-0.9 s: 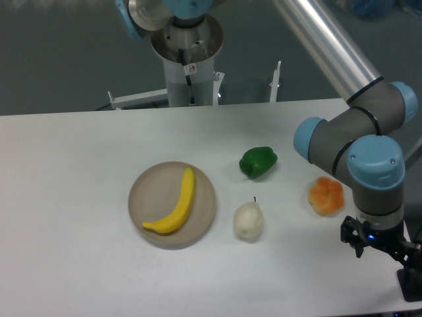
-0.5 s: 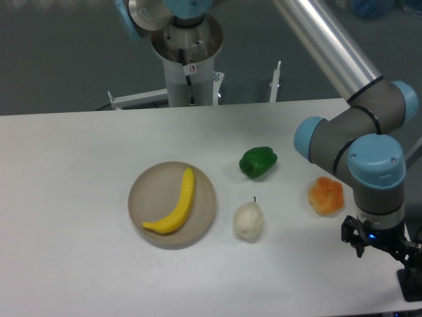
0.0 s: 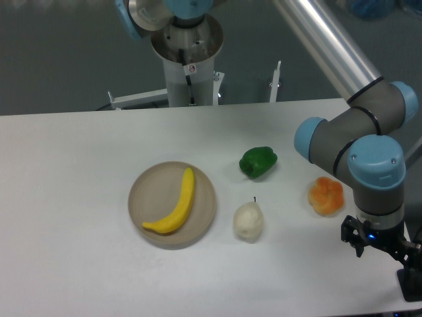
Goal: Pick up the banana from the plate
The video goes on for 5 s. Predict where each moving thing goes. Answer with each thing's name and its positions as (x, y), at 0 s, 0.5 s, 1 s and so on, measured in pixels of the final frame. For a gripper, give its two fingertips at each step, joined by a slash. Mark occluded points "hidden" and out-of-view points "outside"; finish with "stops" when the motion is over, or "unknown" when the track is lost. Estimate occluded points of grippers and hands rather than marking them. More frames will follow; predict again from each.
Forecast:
gripper: (408, 274)/(363, 255) (404, 271)/(359, 253) (403, 264)/(358, 247) (361, 216)/(319, 204) (280, 210)/(241, 198) (225, 216)/(190, 205) (207, 208)/(175, 196) (198, 205)/(167, 193) (196, 206)/(166, 195) (188, 206)/(175, 201) (189, 208)/(177, 203)

